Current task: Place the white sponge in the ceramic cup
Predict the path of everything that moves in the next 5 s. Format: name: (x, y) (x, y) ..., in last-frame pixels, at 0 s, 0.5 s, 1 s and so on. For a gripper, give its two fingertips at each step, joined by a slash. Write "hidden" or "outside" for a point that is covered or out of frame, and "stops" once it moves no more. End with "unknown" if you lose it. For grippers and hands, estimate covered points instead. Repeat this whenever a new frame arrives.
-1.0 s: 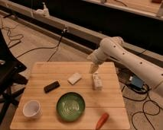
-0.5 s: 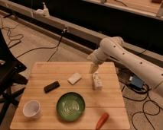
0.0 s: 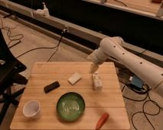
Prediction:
robot's right gripper: (89, 72)/(88, 58) (89, 72)/(88, 58) (89, 72)/(88, 58) (86, 75)/(83, 61) (81, 79)/(77, 66) (75, 82)/(70, 69) (76, 82)/(71, 70) (74, 82)/(70, 70) (74, 84)/(69, 72) (73, 84)/(68, 74) (71, 81)/(69, 78)

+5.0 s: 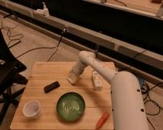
white sponge: (74, 79) (73, 74) (67, 72) (58, 81) (51, 88) (46, 94) (40, 100) (34, 104) (27, 106) (27, 106) (29, 108)
robot's right gripper: (71, 81)/(69, 78) (70, 75)/(70, 74) (64, 73)/(64, 72) (55, 80)/(54, 79) (51, 92)/(51, 91) (51, 92)/(50, 91) (43, 99)/(42, 98) (27, 109)/(25, 109) (24, 114)/(16, 111) (31, 113)/(15, 104) (34, 114)/(18, 105)

